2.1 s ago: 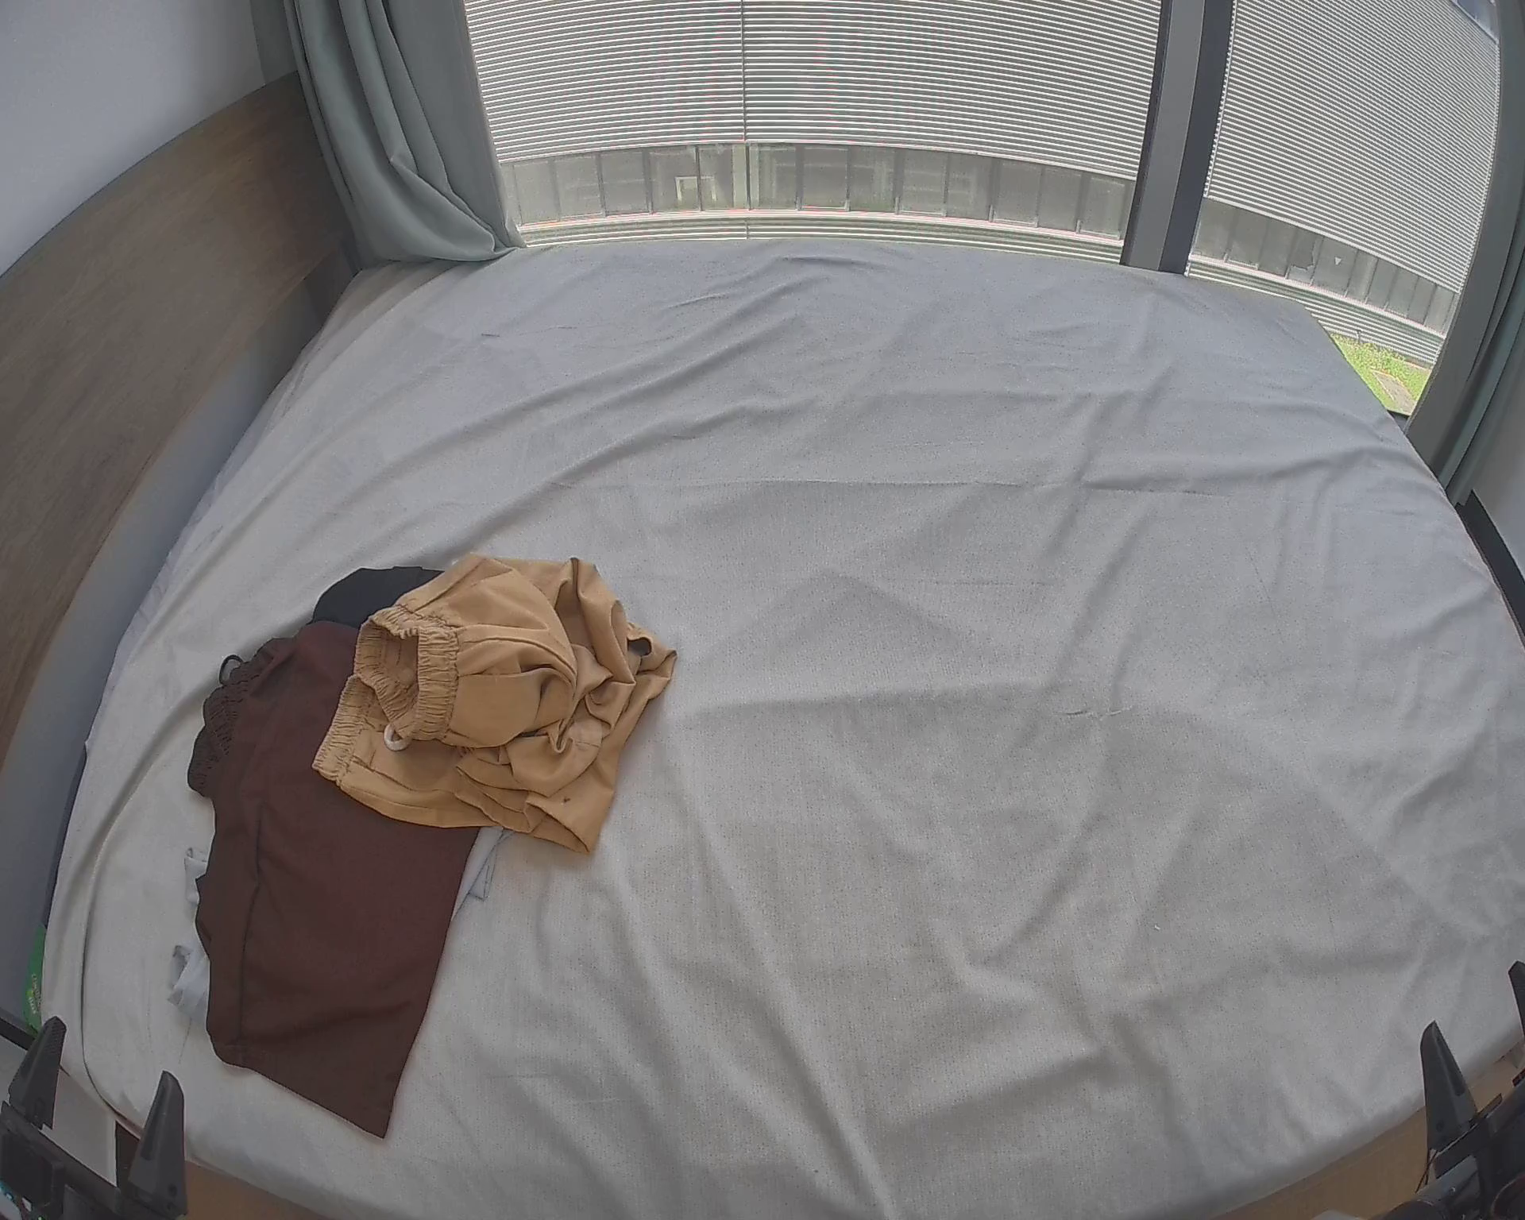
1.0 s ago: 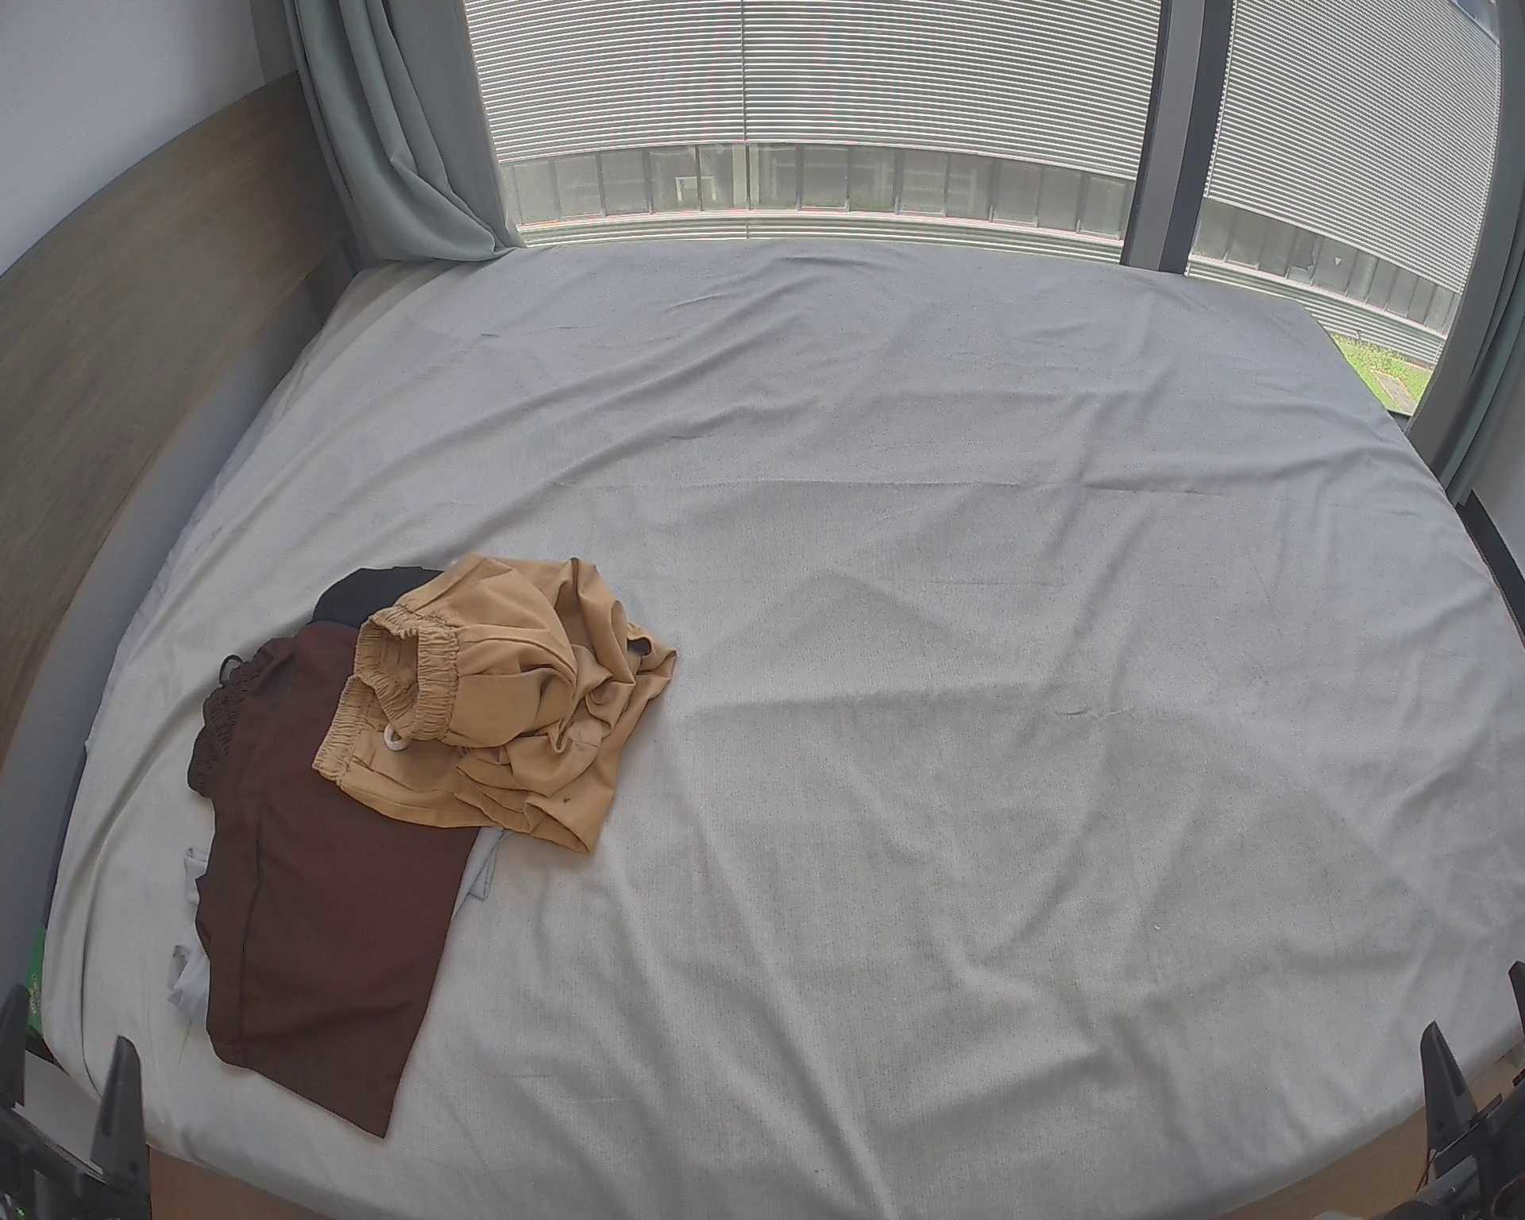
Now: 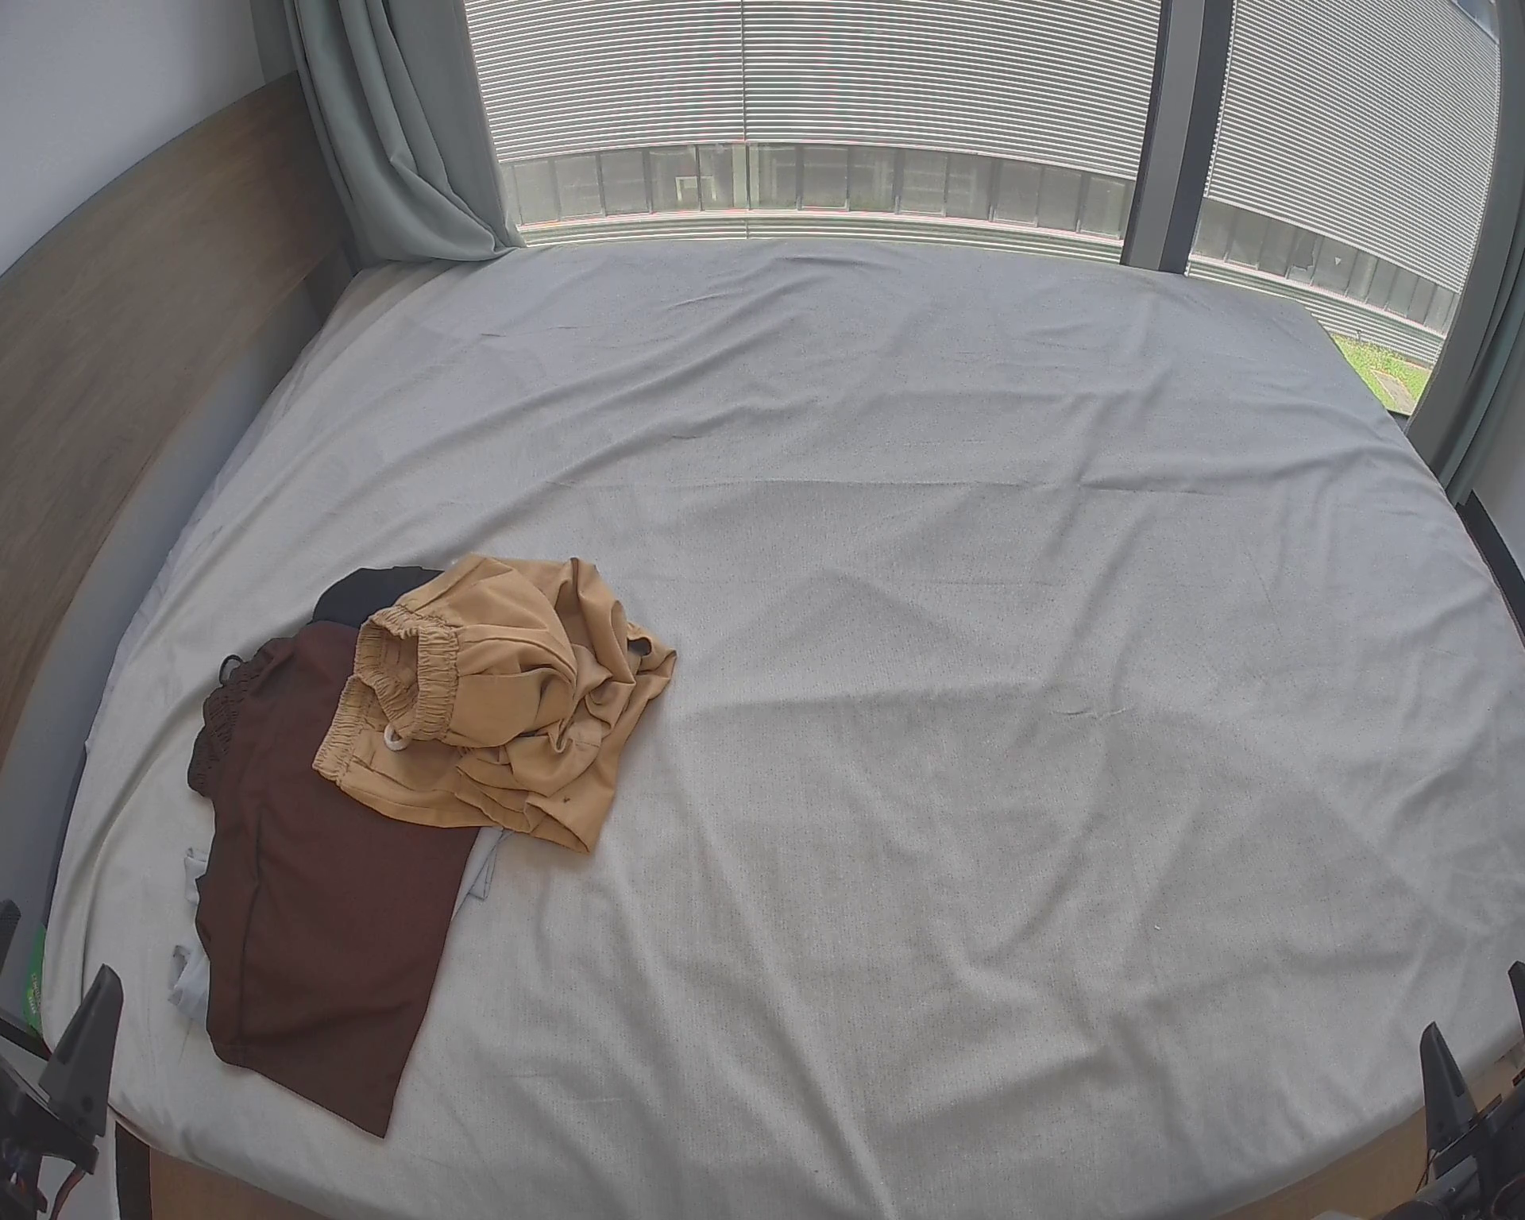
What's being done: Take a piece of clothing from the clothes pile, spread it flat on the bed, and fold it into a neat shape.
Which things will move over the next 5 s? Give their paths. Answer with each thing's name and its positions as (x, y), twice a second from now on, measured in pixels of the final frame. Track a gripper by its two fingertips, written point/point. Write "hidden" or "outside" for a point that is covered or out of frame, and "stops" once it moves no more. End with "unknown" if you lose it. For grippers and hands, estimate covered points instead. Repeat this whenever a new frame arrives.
robot's left gripper: (19, 908)/(112, 974) (40, 841)/(124, 902) (135, 827)/(210, 879) (176, 753)/(248, 775) (222, 707)/(290, 705) (271, 703)/(337, 693) (315, 681)/(380, 671) (355, 680)/(417, 667) (380, 669)/(441, 657) (405, 668)/(465, 657) (437, 662)/(498, 653)

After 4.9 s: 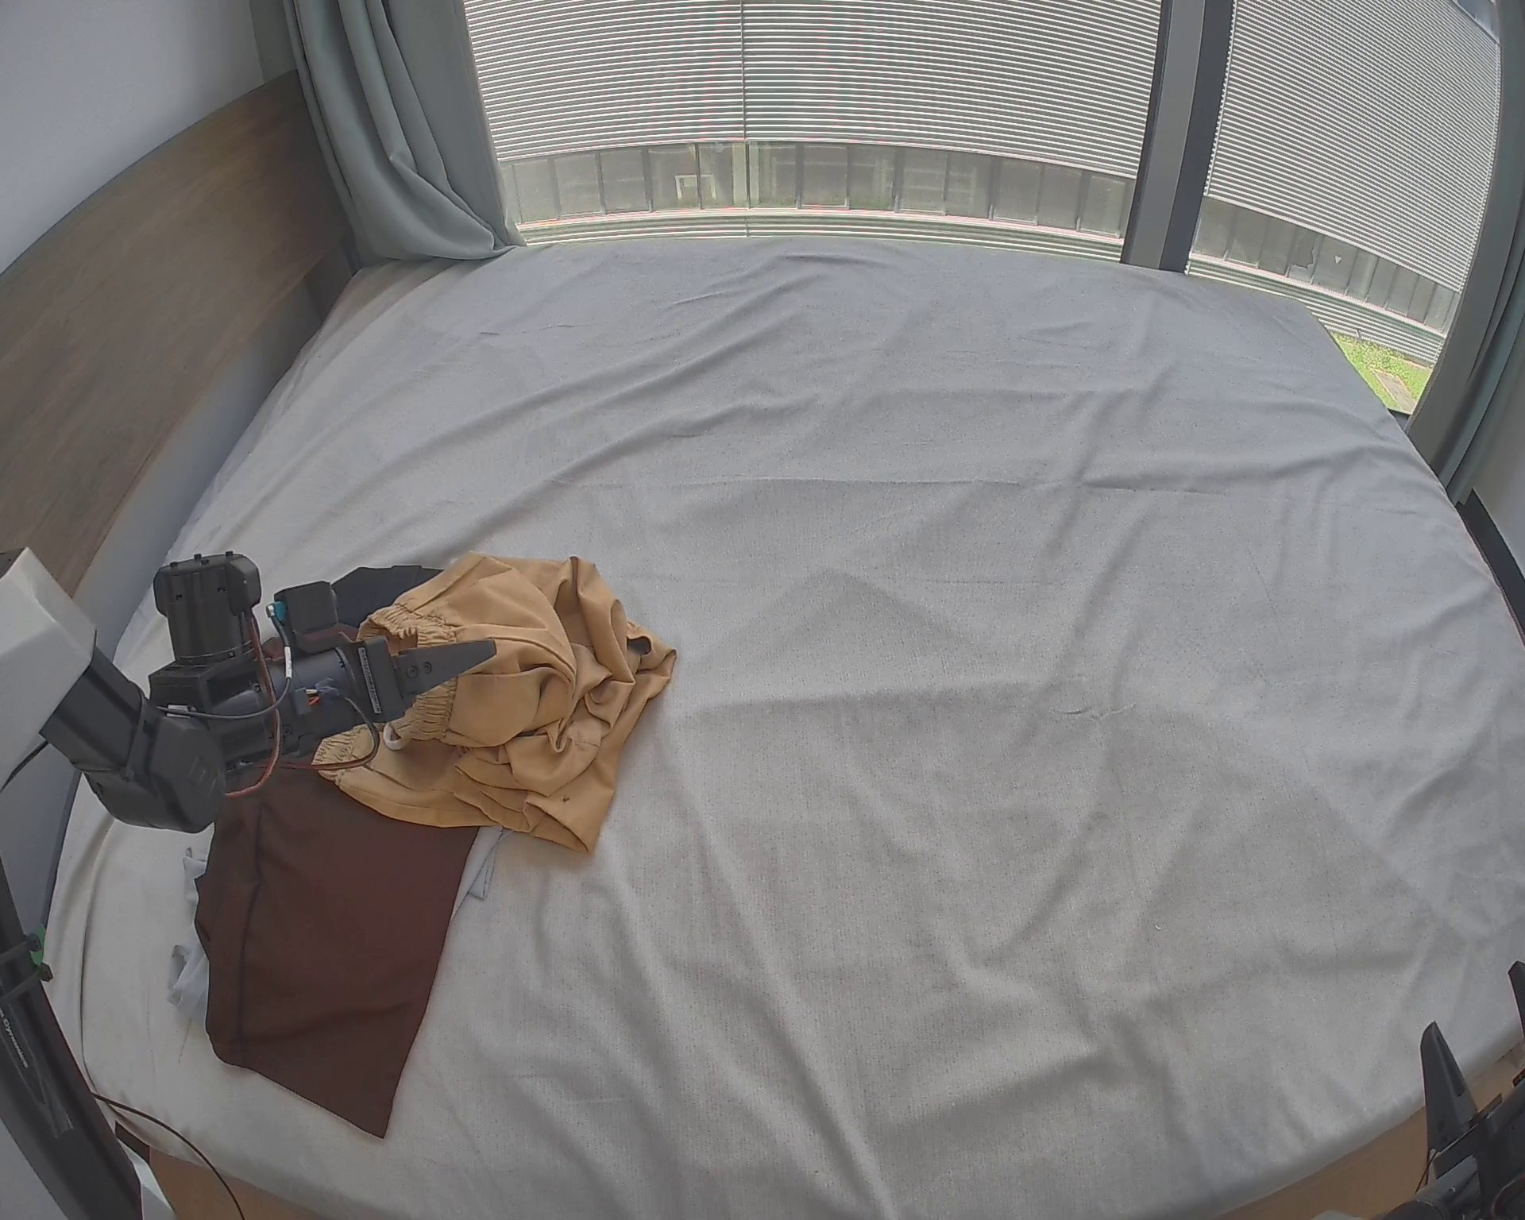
tan drawstring shorts: (496, 703) (496, 703) (498, 703) (500, 702) (502, 701) (505, 699) (507, 697) (511, 693) (517, 692) (541, 685) (610, 680)
robot's left gripper: (432, 661)/(494, 652) (448, 662)/(510, 654) (464, 670)/(526, 664) (490, 674)/(498, 673) (491, 656)/(495, 654) (500, 628)/(503, 627) (516, 600)/(519, 597) (535, 573)/(539, 570) (539, 559)/(543, 556) (552, 524)/(555, 520) (580, 488)/(584, 483)

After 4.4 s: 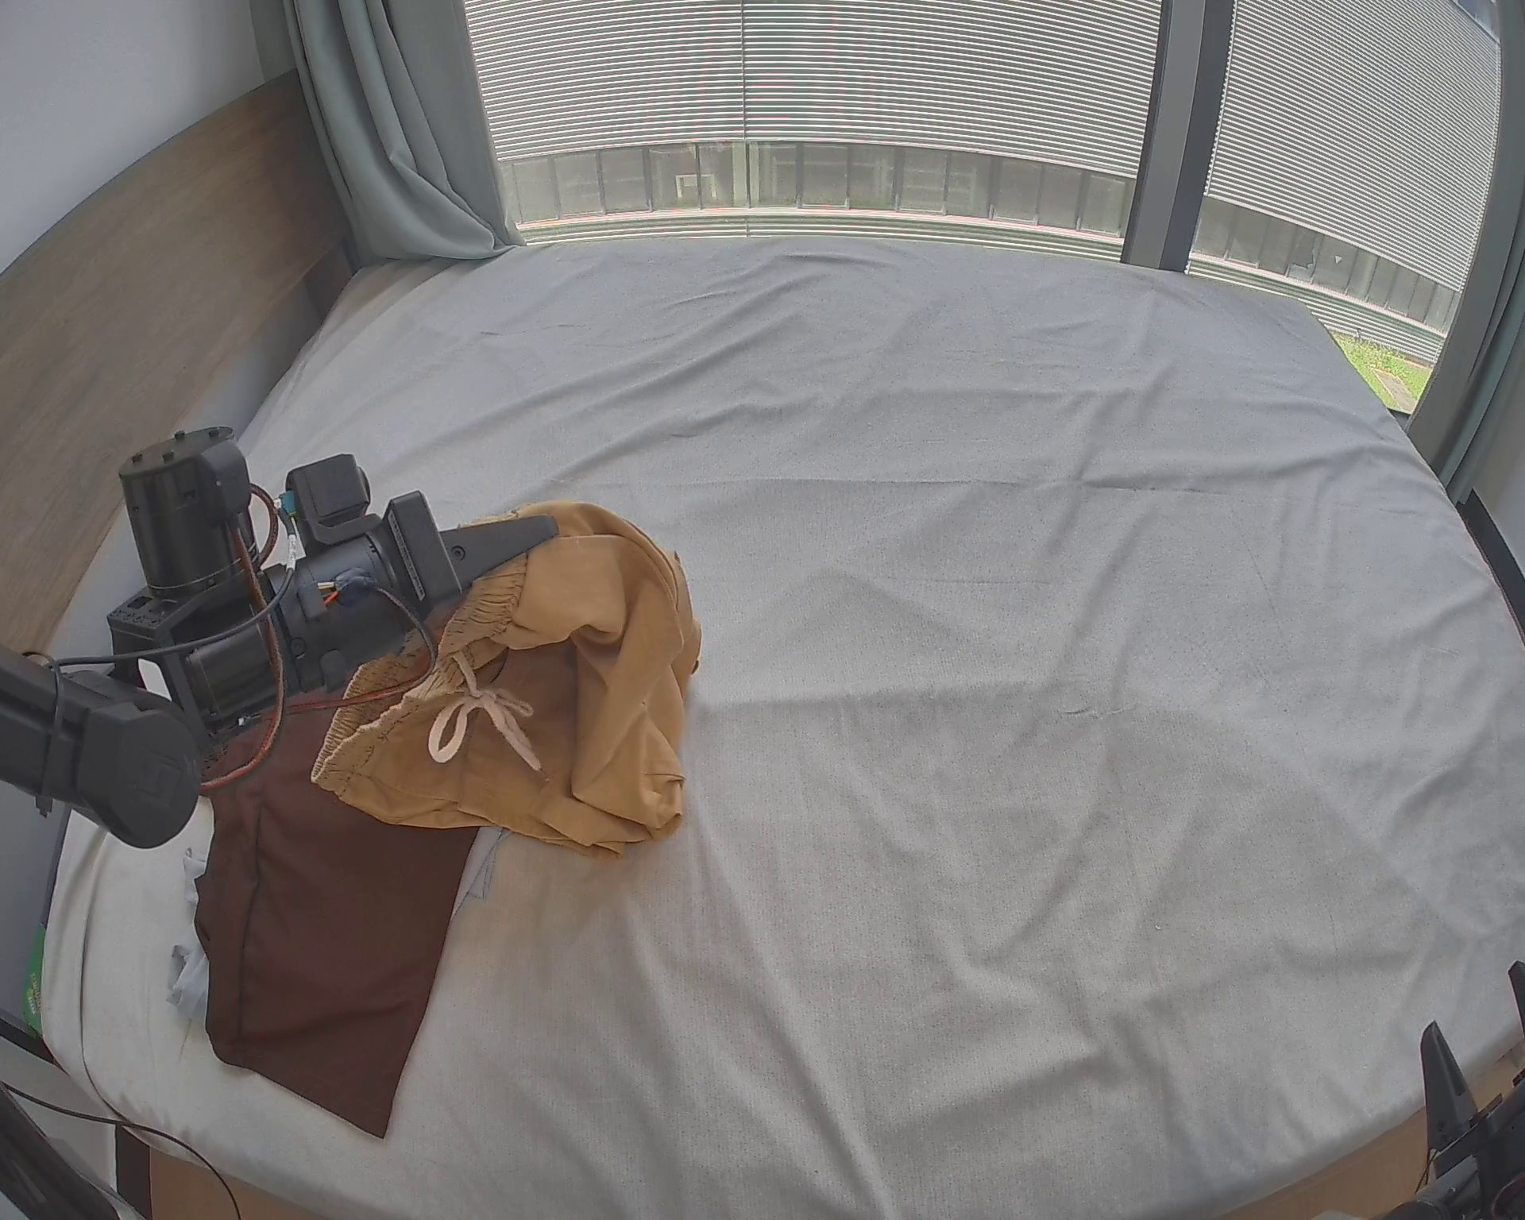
tan drawstring shorts: (527, 686) (596, 681) (666, 676) (735, 679) (800, 712) (863, 748) (966, 757) (1064, 731) (1023, 743) (934, 782) (846, 822)
robot's left gripper: (549, 535)/(553, 531) (577, 494)/(581, 489) (623, 462)/(627, 456) (713, 367)/(718, 357) (837, 393)/(843, 383) (962, 493)/(969, 484) (1123, 468)/(1130, 458) (1219, 224)/(1222, 209) (945, 516)/(950, 508) (792, 622)/(797, 617) (665, 603)/(668, 599)

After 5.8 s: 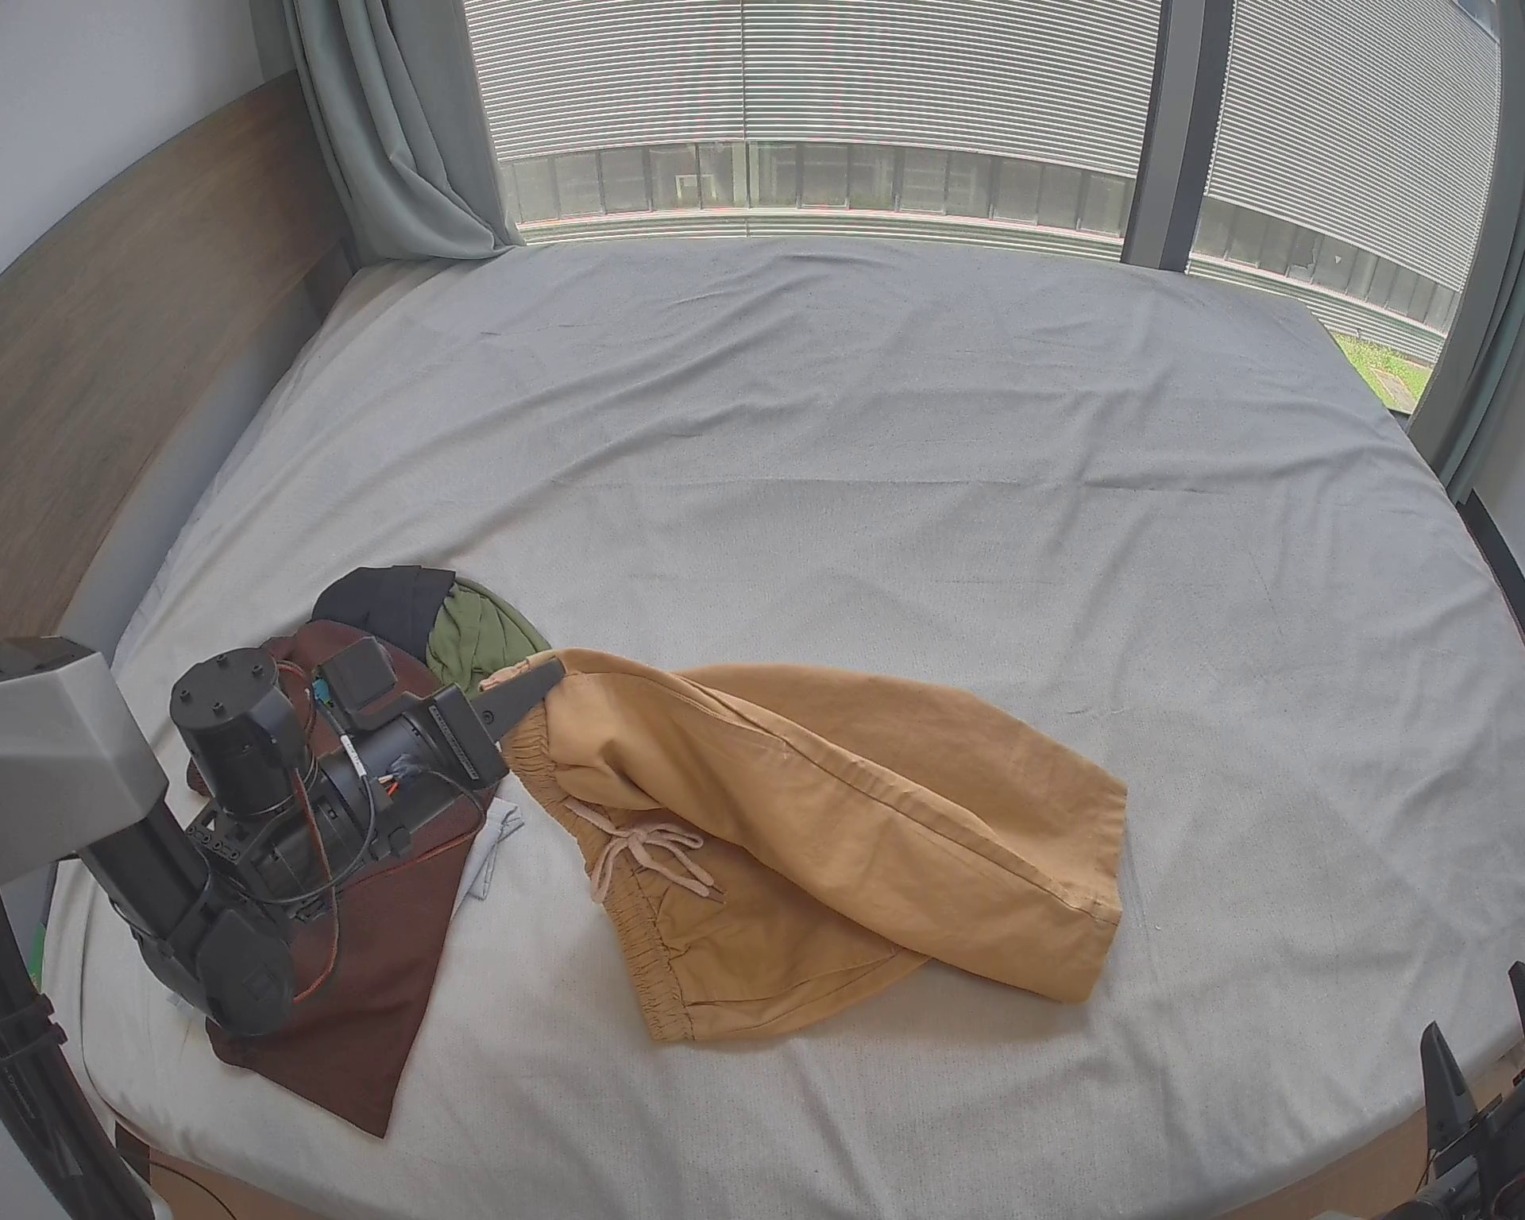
tan drawstring shorts: (815, 839) (775, 813) (763, 805) (759, 801) (754, 797) (749, 792) (743, 789) (744, 792) (745, 799) stops
robot's left gripper: (553, 673)/(557, 671) (527, 619)/(531, 616) (507, 591)/(510, 588) (509, 595)/(512, 592) (508, 594)/(511, 591) (501, 587)/(505, 584) (499, 584)/(503, 581) (504, 589)/(507, 586) (503, 594)/(506, 591) (481, 628)/(484, 626) (472, 640)/(476, 638)
robot's right gripper: (1432, 1024)/(1514, 966) (1433, 1024)/(1514, 966) (1433, 1024)/(1514, 966) (1431, 1026)/(1514, 965) outside (1463, 909)/(1512, 817) (1432, 886)/(1449, 776) (1338, 805)/(1356, 723) (1197, 791)/(1228, 735) (1098, 787)/(1144, 761) (1036, 840)/(1088, 823)

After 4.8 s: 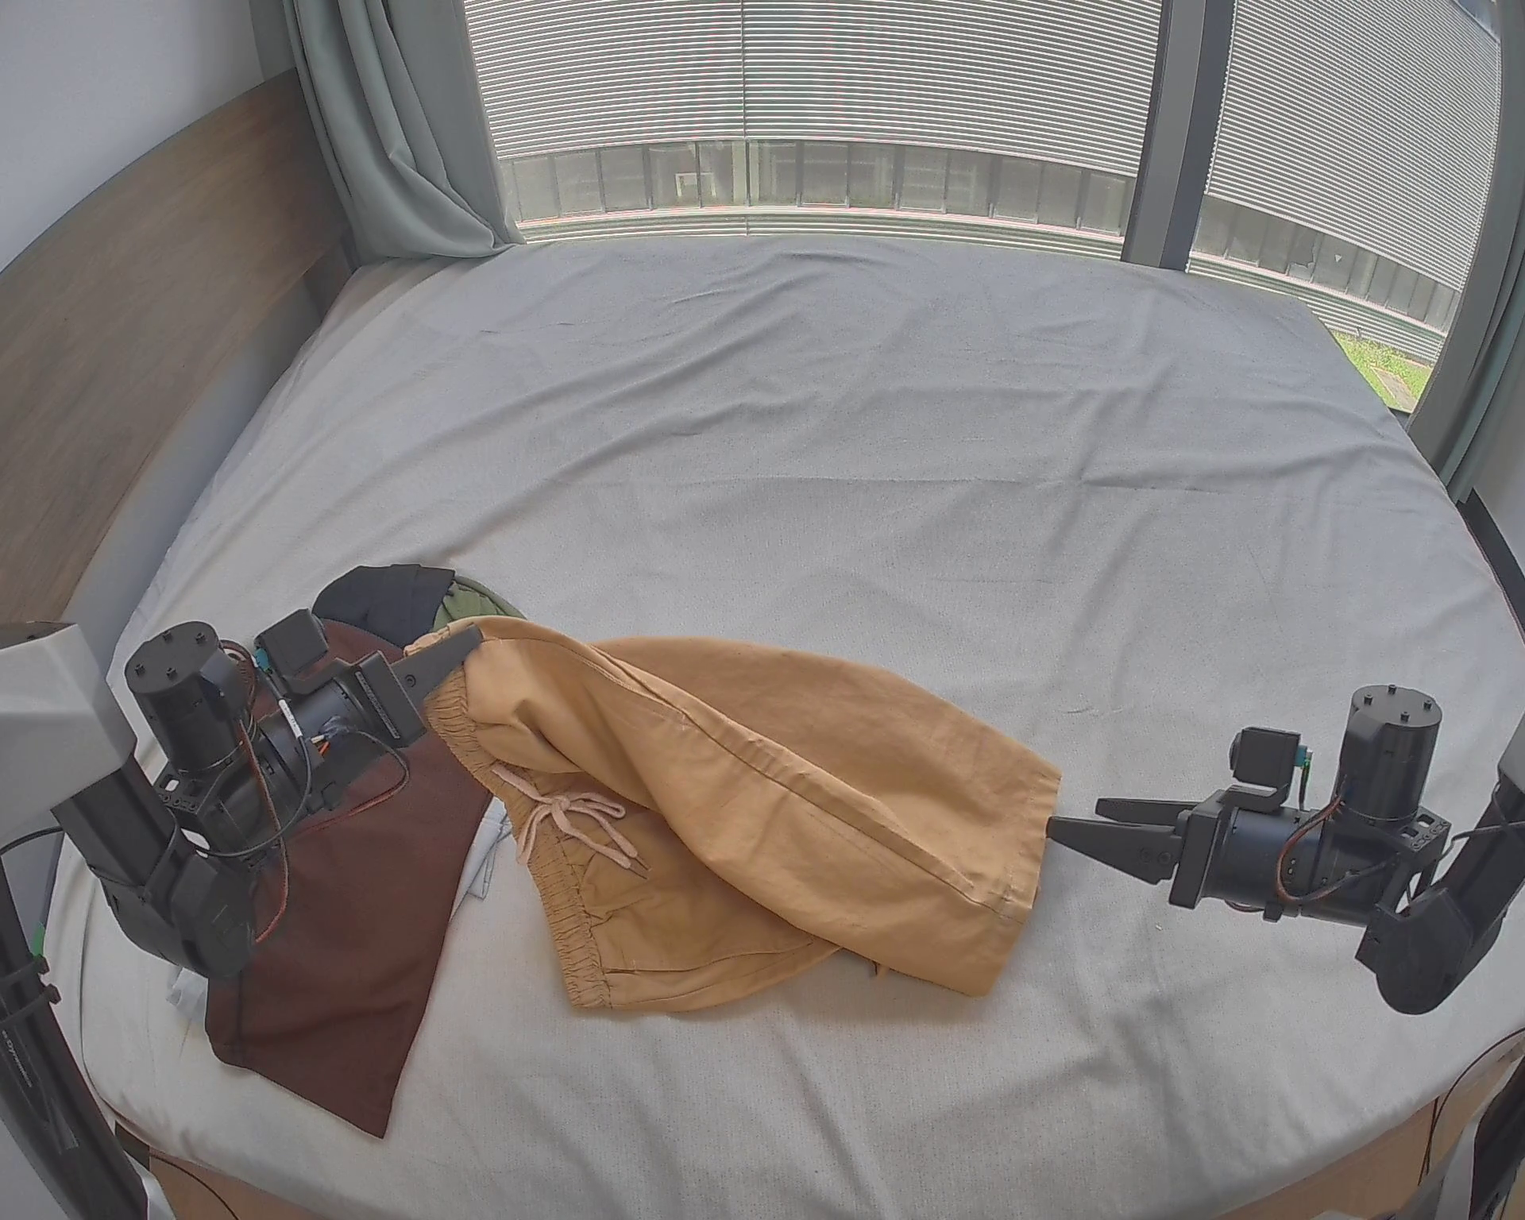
robot's right gripper: (1051, 821)/(1100, 801) (1025, 865)/(1077, 845) (1004, 906)/(1057, 886) (976, 935)/(1031, 914) (948, 938)/(1003, 919) (965, 909)/(992, 899) (1023, 827)/(1026, 827) (974, 827)/(1016, 818) (934, 827)/(989, 815) (957, 817)/(965, 815) (978, 783)/(981, 782)

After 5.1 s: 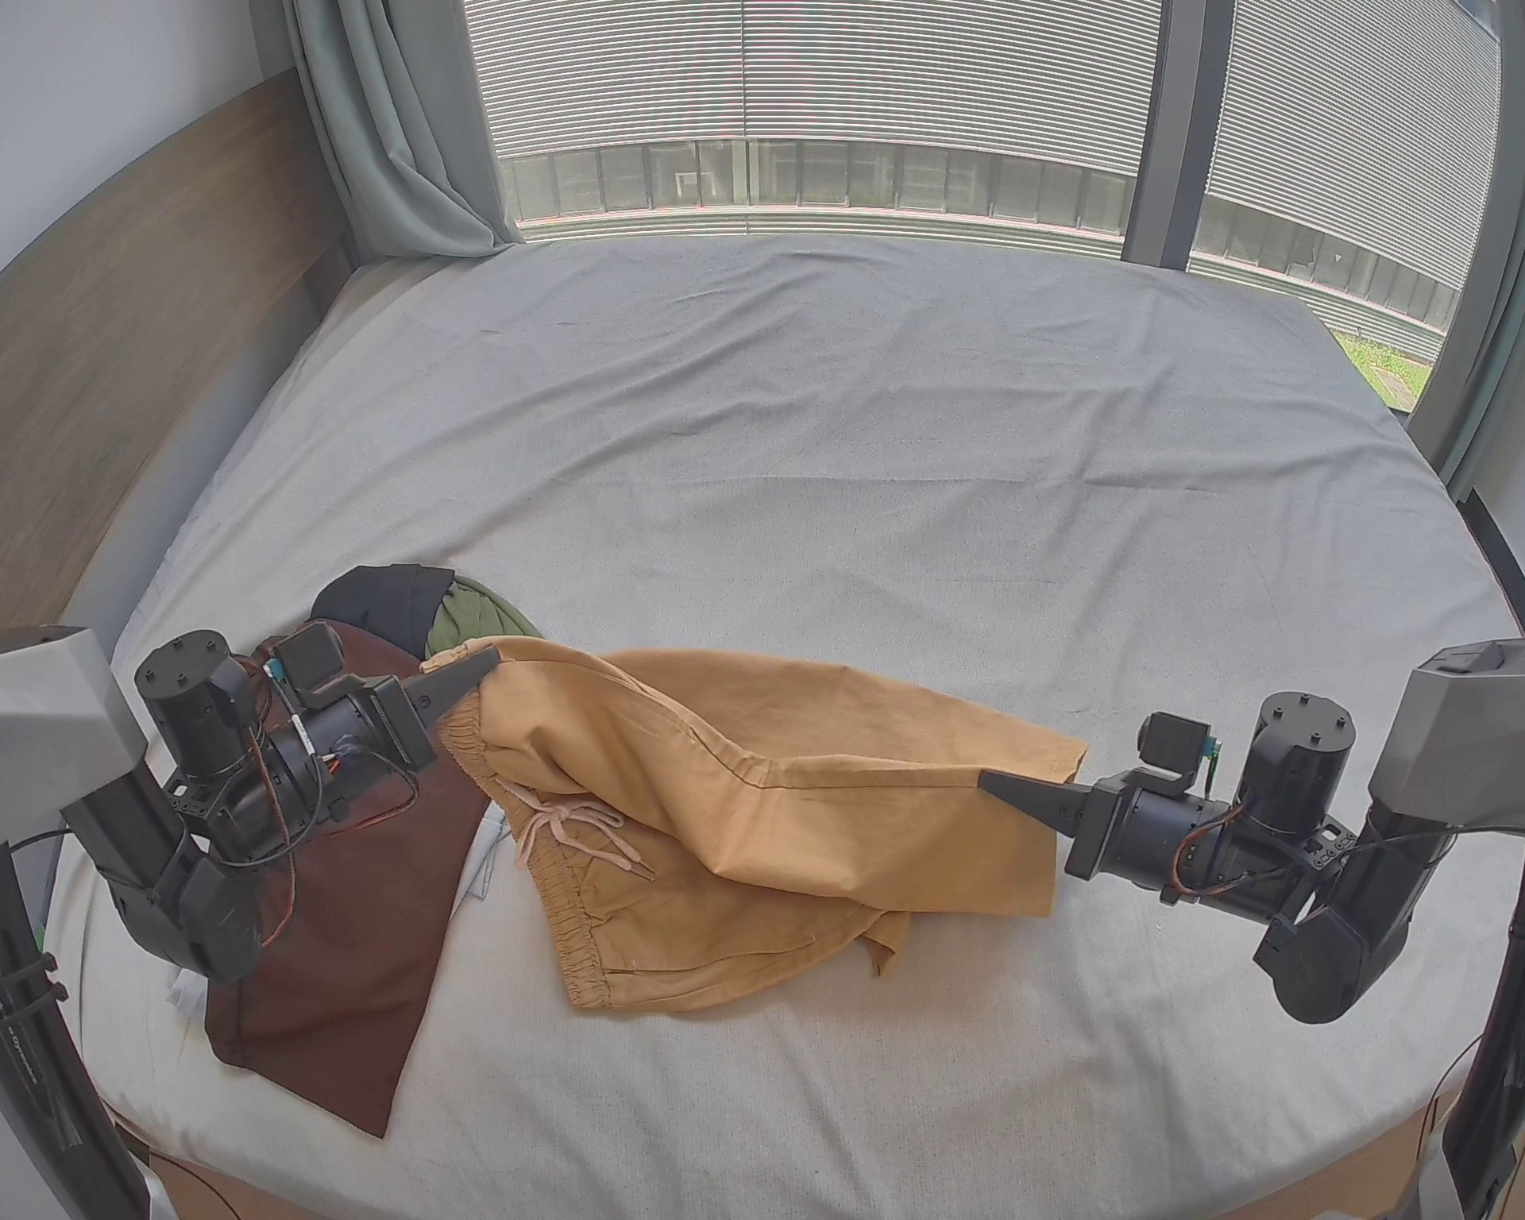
tan drawstring shorts: (743, 805) (745, 798) (746, 791) (752, 780) (761, 769) (762, 756) (763, 746) (765, 736) (767, 724) stops
robot's left gripper: (492, 659)/(495, 658) (494, 655)/(499, 656) (489, 631)/(493, 633) (491, 623)/(495, 626) (481, 609)/(485, 612) (465, 589)/(469, 592) (458, 577)/(462, 580) (454, 569)/(458, 571) (443, 556)/(446, 558) (434, 547)/(437, 549) (432, 547)/(436, 549)
robot's right gripper: (984, 773)/(986, 773) (1011, 719)/(1013, 718) (1035, 681)/(1037, 681) (1057, 649)/(1059, 648) (1093, 603)/(1094, 603) (1112, 582)/(1113, 582) (1123, 569)/(1124, 569) (1134, 552)/(1136, 553) (1147, 540)/(1149, 541) (1157, 533)/(1158, 533) (1157, 531)/(1159, 532)

